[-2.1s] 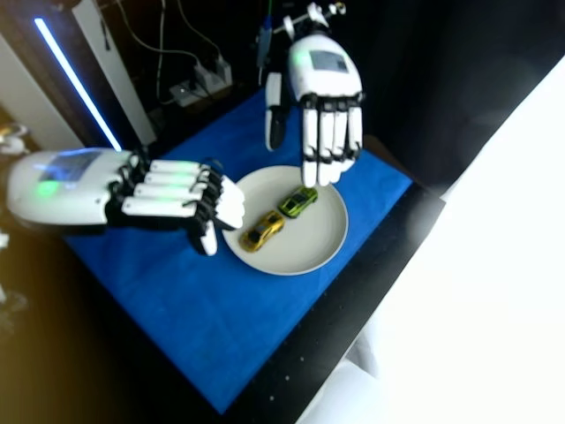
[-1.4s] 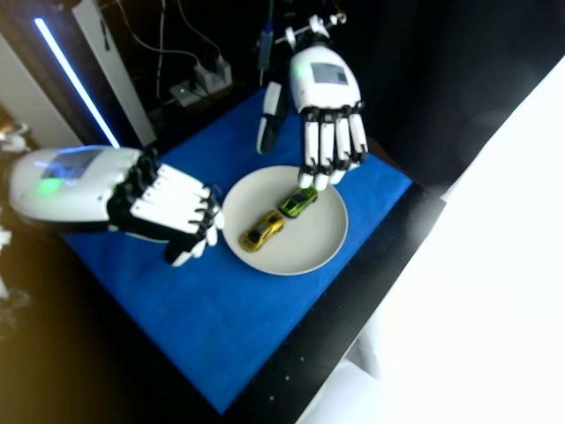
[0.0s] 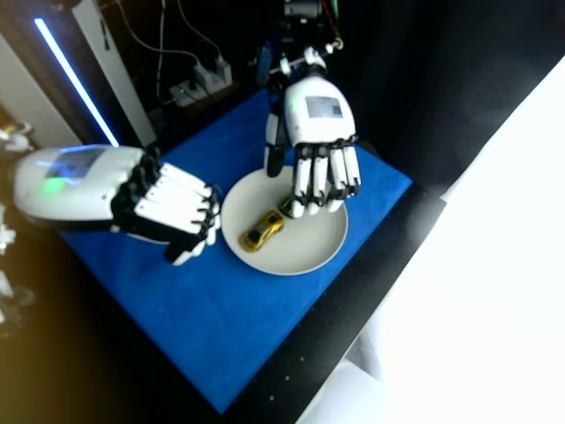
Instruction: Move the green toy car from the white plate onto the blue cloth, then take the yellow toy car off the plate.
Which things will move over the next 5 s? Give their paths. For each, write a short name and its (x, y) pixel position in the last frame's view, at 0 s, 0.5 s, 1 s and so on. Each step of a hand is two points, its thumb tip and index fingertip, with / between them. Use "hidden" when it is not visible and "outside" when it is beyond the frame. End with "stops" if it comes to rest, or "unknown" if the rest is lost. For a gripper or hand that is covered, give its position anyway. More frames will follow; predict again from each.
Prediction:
green toy car: (298, 201) (298, 201) (298, 201) (297, 201) (295, 201) (295, 199) (292, 196) (281, 159) (270, 121) (255, 128) (245, 134)
right robot hand: (272, 175)/(297, 216) (271, 178)/(300, 218) (274, 181)/(300, 218) (276, 184)/(301, 221) (280, 186)/(302, 220) (281, 190)/(302, 216) (281, 190)/(301, 212) (270, 158)/(287, 175) (259, 126)/(273, 138) (242, 117)/(262, 138) (233, 110)/(266, 136)

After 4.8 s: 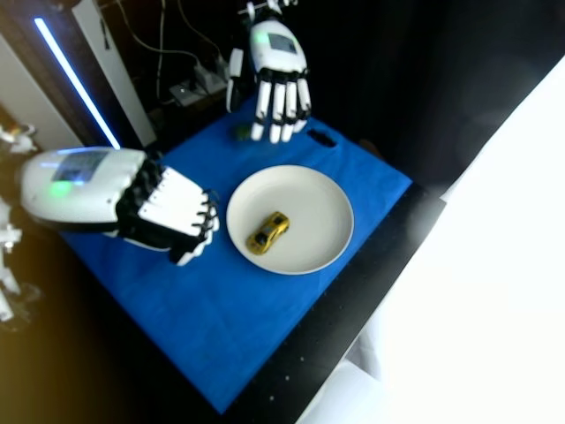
green toy car: (246, 132) (243, 139) (241, 143) stops
left robot hand: (187, 196)/(216, 224) (213, 188)/(243, 213) (238, 187)/(269, 208) (260, 194)/(290, 212) (268, 199)/(294, 218) (275, 204)/(298, 224) (274, 210)/(294, 230) (272, 214)/(291, 234) (271, 218)/(289, 236) (267, 221)/(283, 239) (266, 223)/(281, 240)
right robot hand: (231, 111)/(256, 139) (236, 108)/(282, 132) (241, 108)/(297, 130) (246, 112)/(296, 134) (246, 113)/(295, 134) (247, 114)/(294, 135) (248, 114)/(294, 134) stops

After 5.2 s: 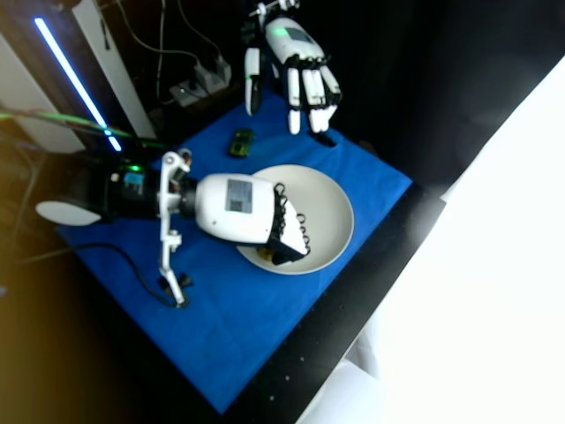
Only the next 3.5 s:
yellow toy car: (269, 238) hidden (220, 204) (169, 216) (159, 198) (155, 191) stops
left robot hand: (266, 223)/(282, 240) (250, 196)/(269, 217) (216, 183)/(241, 186) (169, 188)/(190, 201) (176, 164)/(204, 174) (133, 136)/(175, 154) (79, 124)/(129, 158) outside
right robot hand: (252, 114)/(294, 133) (252, 115)/(295, 134) (252, 111)/(296, 130) (255, 108)/(302, 125) (256, 107)/(303, 123) (268, 96)/(314, 108) (282, 80)/(325, 89) outside

